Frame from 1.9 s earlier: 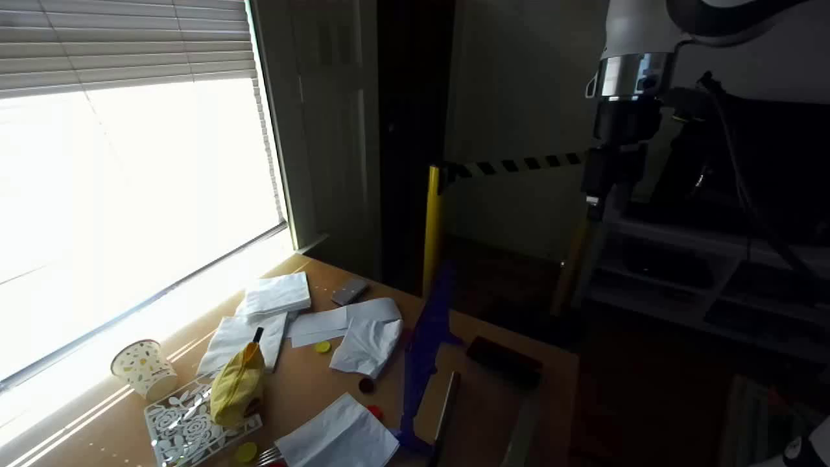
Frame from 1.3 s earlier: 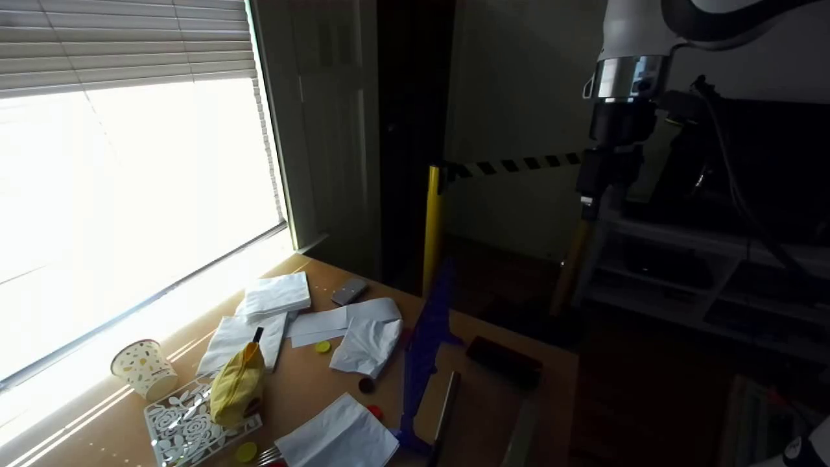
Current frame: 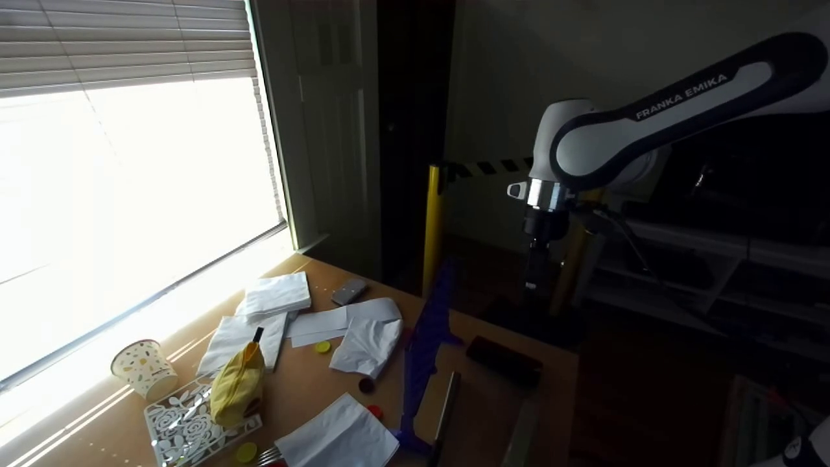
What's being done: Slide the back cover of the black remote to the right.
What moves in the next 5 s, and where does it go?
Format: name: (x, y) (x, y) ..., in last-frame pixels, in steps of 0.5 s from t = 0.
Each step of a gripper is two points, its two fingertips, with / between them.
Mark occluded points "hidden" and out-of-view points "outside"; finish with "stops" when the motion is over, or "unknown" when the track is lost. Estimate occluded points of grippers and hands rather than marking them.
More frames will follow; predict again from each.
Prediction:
gripper: (532, 281)/(528, 297) (530, 300)/(531, 318) (521, 329)/(520, 348) (513, 344)/(508, 364) (515, 345)/(509, 363) (514, 346)/(507, 363) (511, 347)/(505, 364) (510, 349)/(504, 364) (508, 351)/(504, 365) stops

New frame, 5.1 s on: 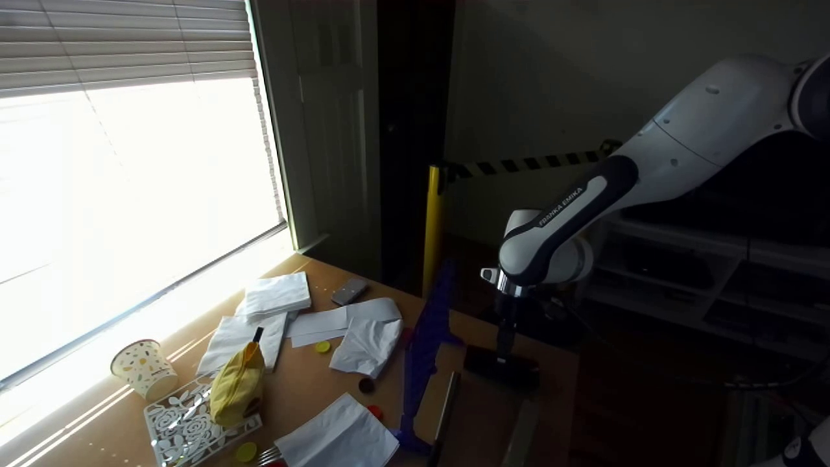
black remote: (501, 368) (501, 368) (501, 368) (501, 368) (501, 368) (501, 368) (501, 368) (501, 366) (502, 357) (505, 346) (509, 330)
gripper: (502, 351)/(500, 370) (497, 348)/(496, 370) (498, 348)/(497, 372) (496, 348)/(496, 374) (494, 351)/(495, 376) (493, 349)/(494, 373) (492, 350)/(493, 369) (492, 349)/(493, 368) (493, 341)/(493, 361) (497, 328)/(496, 348) (502, 308)/(499, 328)

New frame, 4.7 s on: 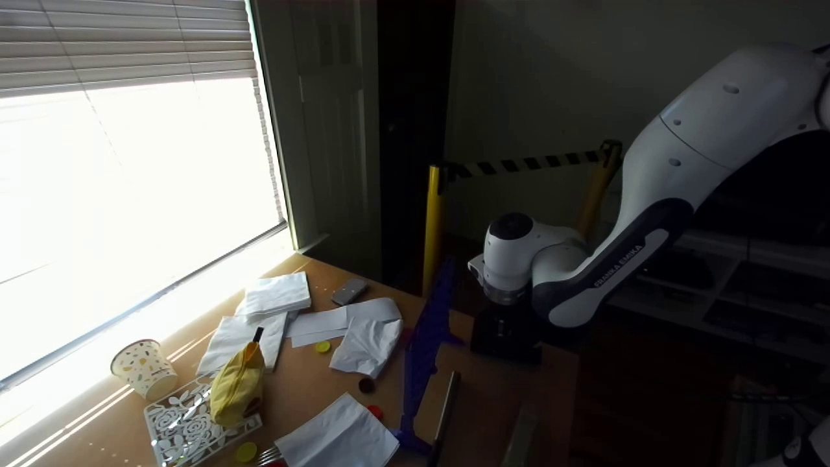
black remote: (506, 341) (511, 320) (515, 307) hidden hidden hidden hidden hidden hidden hidden (511, 309)
gripper: (500, 321)/(498, 341) (503, 294)/(499, 315) (506, 283)/(503, 305) (506, 289)/(502, 310) (504, 299)/(501, 320) (499, 302)/(497, 324) (504, 292)/(501, 313) (504, 292)/(500, 313) (502, 290)/(498, 311) (496, 290)/(491, 310) (494, 290)/(489, 309)

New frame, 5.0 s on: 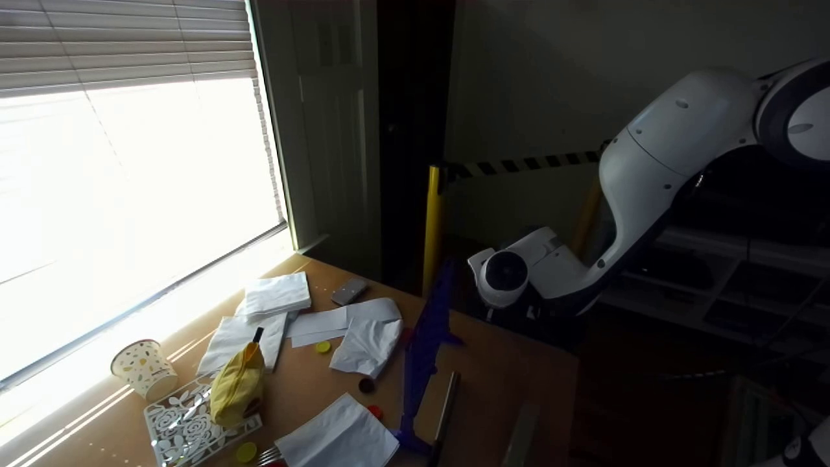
black remote: (511, 309) (512, 308) (515, 311) (514, 315) (508, 314) (507, 315) (506, 317) (504, 318) (503, 319) (499, 316) (495, 315)
gripper: (494, 290)/(489, 309) (492, 284)/(486, 302) (509, 293)/(502, 310) (516, 297)/(511, 311) (507, 300)/(501, 312) (508, 299)/(502, 312) (506, 302)/(502, 315) (505, 306)/(500, 318) (502, 307)/(498, 320) (499, 310)/(495, 322) (494, 301)/(489, 313)

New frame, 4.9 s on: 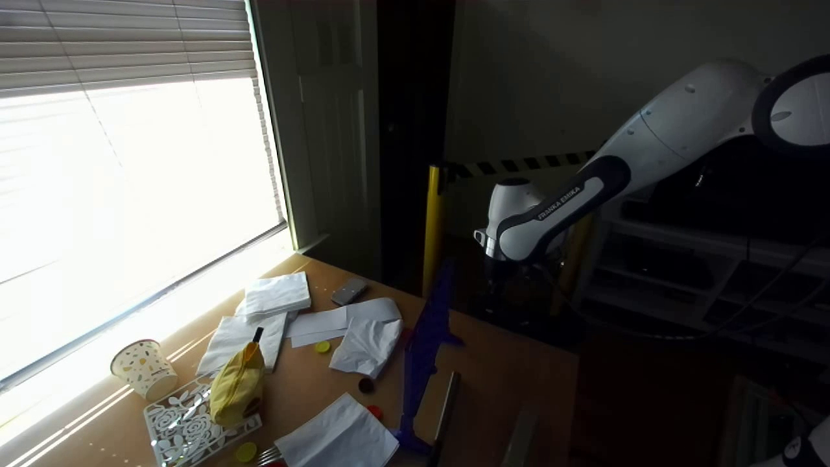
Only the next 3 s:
black remote: (495, 314) (493, 321) (492, 328) (494, 340) stops
gripper: (495, 304)/(491, 316) (493, 300)/(487, 311) (489, 317)/(482, 330) (492, 330)/(485, 343) (493, 330)/(485, 346) (497, 315)/(486, 335) (532, 279)/(522, 300)

